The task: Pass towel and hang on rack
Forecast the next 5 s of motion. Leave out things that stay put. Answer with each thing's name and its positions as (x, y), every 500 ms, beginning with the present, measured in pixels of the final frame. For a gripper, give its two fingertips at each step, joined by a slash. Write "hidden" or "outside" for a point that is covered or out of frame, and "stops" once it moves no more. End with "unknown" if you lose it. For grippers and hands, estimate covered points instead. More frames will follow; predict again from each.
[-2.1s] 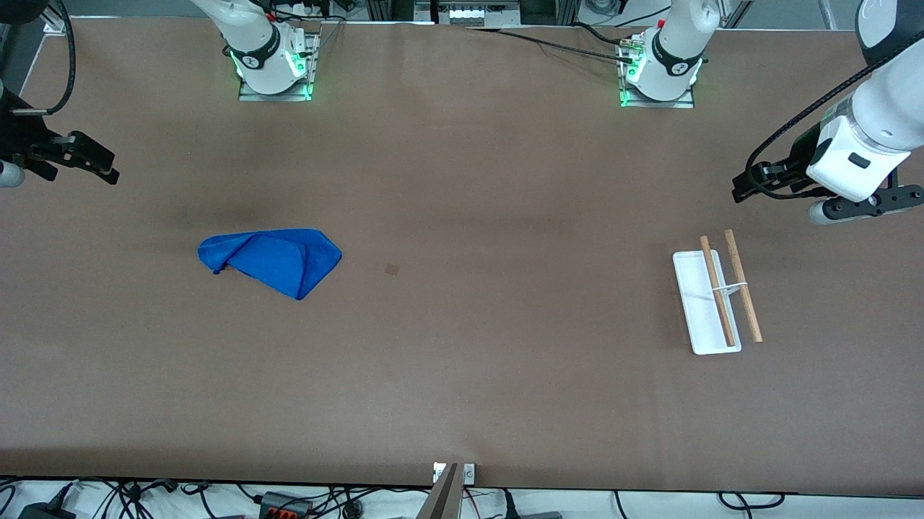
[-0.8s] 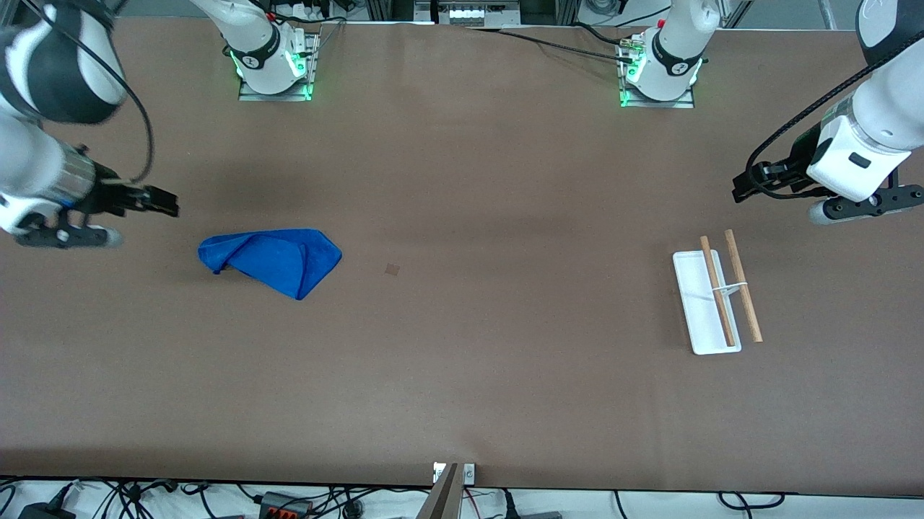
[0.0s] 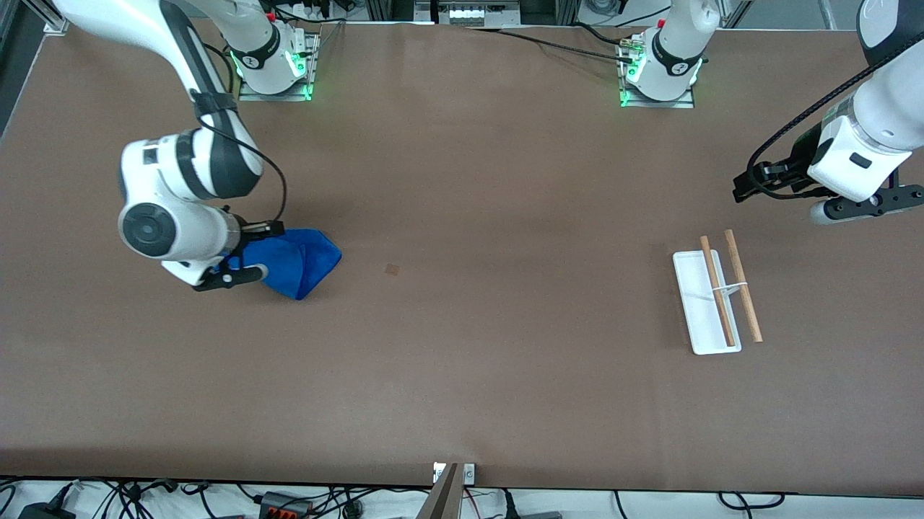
blue towel: (276, 259) (276, 259) (276, 259) (276, 259) (277, 259) (279, 259) (288, 259) (374, 256) (455, 246) (506, 227) (534, 225)
robot's left gripper: (738, 196)/(793, 186) (738, 196)/(794, 186) (738, 196)/(794, 186) (738, 196)/(794, 186) (738, 196)/(794, 186) (738, 196)/(794, 186) (739, 196)/(794, 186) (739, 197)/(794, 186) (739, 197)/(795, 186) (738, 201)/(793, 191) (737, 200)/(792, 209)
robot's right gripper: (233, 239)/(274, 232) (267, 246)/(301, 242) (278, 247)/(306, 244) (289, 247)/(309, 245) (291, 250)/(310, 248) (300, 250)/(303, 250) (303, 253)/(303, 253) (313, 227)/(313, 226) (443, 178)/(444, 178) (521, 174)/(521, 174) (551, 163)/(552, 163)

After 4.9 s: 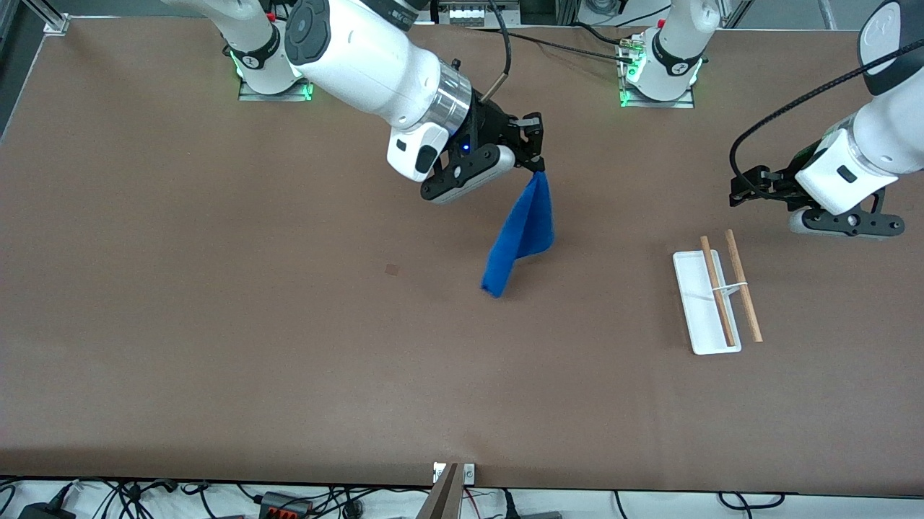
blue towel: (521, 234) (554, 212) (532, 227) (533, 225) (539, 222) (552, 220) (543, 223) (540, 223) (536, 222) (538, 236) (585, 260)
robot's left gripper: (734, 201)/(790, 205) (735, 199)/(789, 210) (706, 195)/(750, 227) (648, 218)/(666, 264) (619, 222)/(627, 266) (584, 209)/(586, 253) (566, 210)/(565, 252) (556, 220)/(555, 252) (547, 233)/(547, 239) (553, 240)/(553, 241) (606, 254)/(606, 255)
robot's right gripper: (541, 167)/(542, 167) (560, 159)/(561, 159) (563, 161)/(564, 161) (564, 162)/(564, 161) (563, 162)/(564, 162) (562, 165)/(562, 164) (561, 166)/(562, 165) (561, 165)/(562, 165) (561, 166)/(562, 165) (550, 176)/(561, 170) (439, 223)/(488, 209)

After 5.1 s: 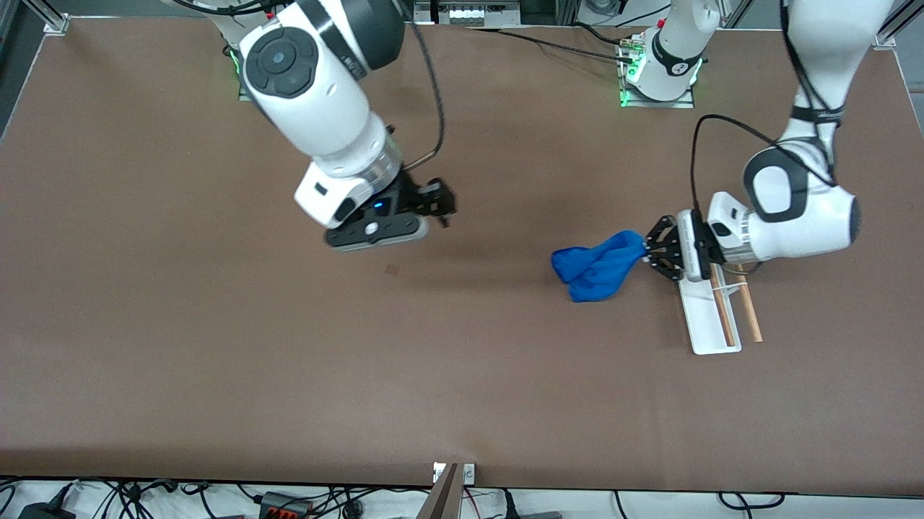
blue towel: (598, 267) (643, 268) (689, 269) (726, 270) (725, 270) (725, 271) (721, 272) (713, 273) stops
robot's left gripper: (630, 254)/(631, 255) (712, 246)/(712, 248) (764, 256)/(765, 257) (789, 268)/(790, 269) (786, 279)/(787, 280) (779, 282)/(781, 287) (782, 271)/(797, 299) (794, 264)/(812, 300) (812, 257)/(828, 295) (836, 246)/(853, 287) (841, 226)/(859, 269)
robot's right gripper: (393, 231)/(445, 222) (249, 265)/(302, 267) (138, 277)/(193, 286) (33, 240)/(91, 245) (46, 211)/(104, 214) (64, 195)/(119, 198) stops

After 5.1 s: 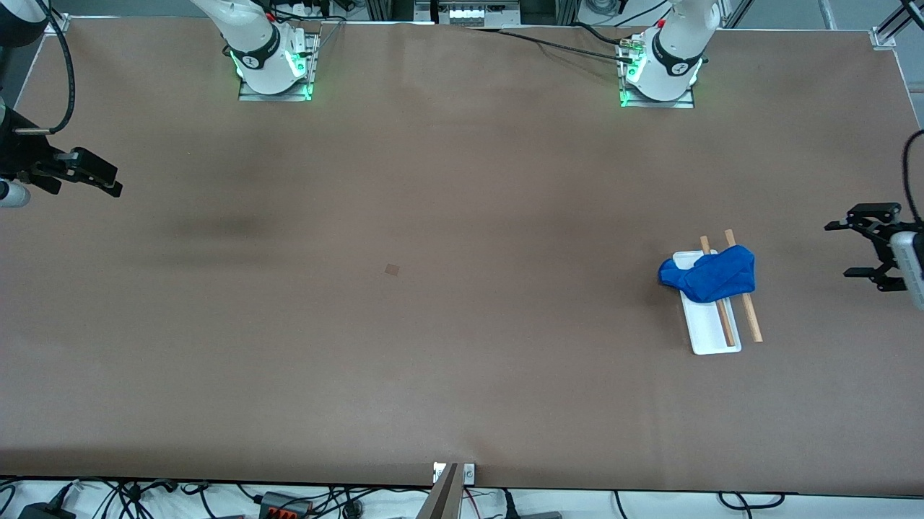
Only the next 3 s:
robot's left gripper: (836, 226)/(855, 270) (791, 214)/(809, 260) (790, 205)/(821, 245) (758, 174)/(811, 194) (754, 171)/(810, 171) (780, 171)/(841, 167) (771, 169)/(832, 166)

